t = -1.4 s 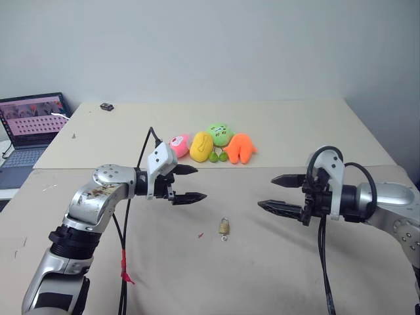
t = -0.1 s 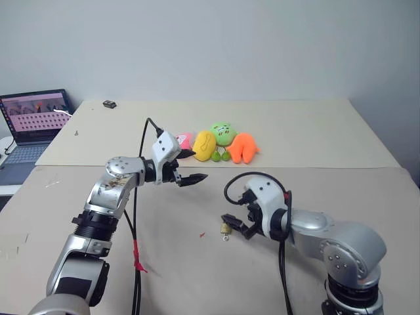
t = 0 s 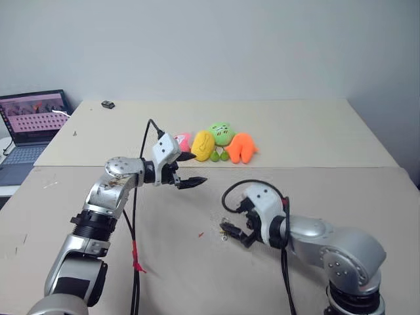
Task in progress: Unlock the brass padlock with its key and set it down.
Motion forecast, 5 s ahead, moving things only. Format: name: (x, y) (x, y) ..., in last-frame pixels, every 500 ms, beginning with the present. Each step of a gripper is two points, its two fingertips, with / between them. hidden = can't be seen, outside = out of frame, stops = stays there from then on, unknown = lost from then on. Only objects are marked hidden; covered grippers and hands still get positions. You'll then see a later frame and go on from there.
brass padlock with key: (225, 228) (223, 228) (222, 228) (219, 226) (213, 216) (198, 219) (198, 234) (202, 230) stops
left gripper: (197, 156)/(207, 179) (192, 157)/(202, 181) (187, 159)/(196, 183) (184, 160)/(193, 184) (183, 161)/(193, 185) (171, 163)/(184, 187) (163, 165)/(180, 188) (169, 161)/(184, 185) (199, 197)/(200, 227) (200, 207)/(200, 230) (202, 217)/(201, 234)
right gripper: (236, 210)/(219, 224) (229, 214)/(216, 228) (222, 218)/(213, 231) (218, 222)/(213, 229) (214, 211)/(211, 221) (201, 216)/(202, 225) (200, 229)/(203, 238) (194, 210)/(209, 235) (220, 177)/(219, 204) (225, 170)/(222, 196) (231, 163)/(224, 188)

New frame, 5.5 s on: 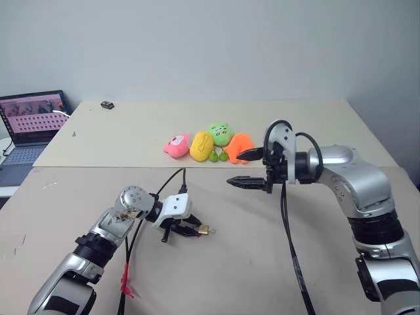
brass padlock with key: (203, 229) (198, 216) (194, 208) (194, 211) (194, 212) (192, 213) (192, 213) (191, 213) (191, 213) (192, 214) (203, 177)
left gripper: (202, 224)/(201, 235) (198, 211)/(196, 221) (194, 203)/(192, 213) (194, 205)/(192, 216) (197, 205)/(194, 219) (204, 208)/(201, 222) (201, 208)/(199, 222) (198, 207)/(196, 221) (195, 207)/(193, 220) (194, 210)/(194, 220) (205, 173)/(206, 182)
right gripper: (236, 157)/(226, 181) (238, 156)/(228, 181) (240, 156)/(228, 180) (240, 156)/(229, 180) (240, 156)/(229, 180) (242, 155)/(230, 179) (243, 155)/(231, 179) (242, 157)/(231, 180) (241, 157)/(229, 180) (241, 156)/(230, 180) (237, 146)/(229, 178)

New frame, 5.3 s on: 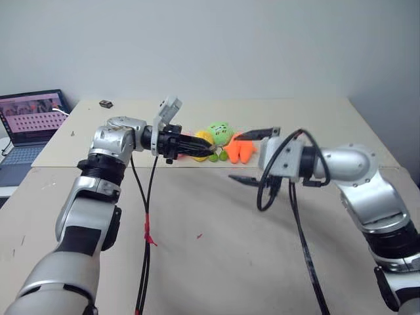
brass padlock with key: (211, 149) (216, 168) (219, 179) (217, 182) (215, 181) (214, 178) (219, 175) (223, 177) (222, 180) (224, 181) (226, 180)
left gripper: (213, 145)/(214, 153) (217, 165)/(218, 172) (220, 177)/(220, 184) (219, 179)/(219, 187) (217, 179)/(217, 187) (217, 176)/(215, 185) (221, 173)/(220, 182) (224, 174)/(223, 183) (224, 177)/(223, 186) (226, 177)/(225, 187) (229, 176)/(227, 186)
right gripper: (233, 138)/(228, 176) (226, 157)/(226, 191) (222, 172)/(224, 195) (223, 181)/(223, 187) (220, 180)/(221, 184) (219, 173)/(220, 179) (224, 155)/(225, 176) (226, 165)/(227, 185) (226, 171)/(227, 191) (224, 175)/(224, 189) (223, 178)/(223, 187)

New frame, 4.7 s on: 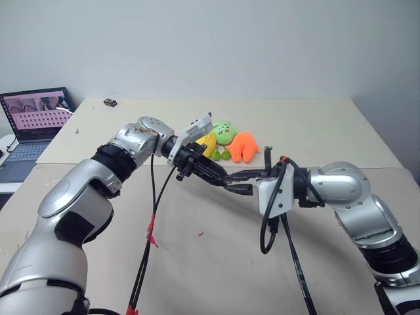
brass padlock with key: (226, 180) (226, 180) (225, 180) (223, 180) (221, 178) (223, 176) (222, 169) (227, 177) (224, 202) (221, 210) (228, 210)
left gripper: (228, 176)/(226, 186) (229, 176)/(227, 186) (222, 160)/(220, 174) (215, 150)/(214, 163) (217, 169)/(215, 173) (215, 178)/(214, 180) (214, 179)/(212, 181) (195, 159)/(195, 174) (186, 167)/(189, 193) (187, 170)/(193, 200) (194, 170)/(200, 200)
right gripper: (223, 178)/(223, 187) (223, 178)/(223, 186) (223, 177)/(223, 185) (222, 176)/(222, 183) (221, 174)/(221, 181) (223, 171)/(223, 179) (221, 163)/(219, 169) (228, 170)/(224, 177) (223, 195)/(224, 199) (218, 203)/(219, 207) (256, 194)/(249, 202)

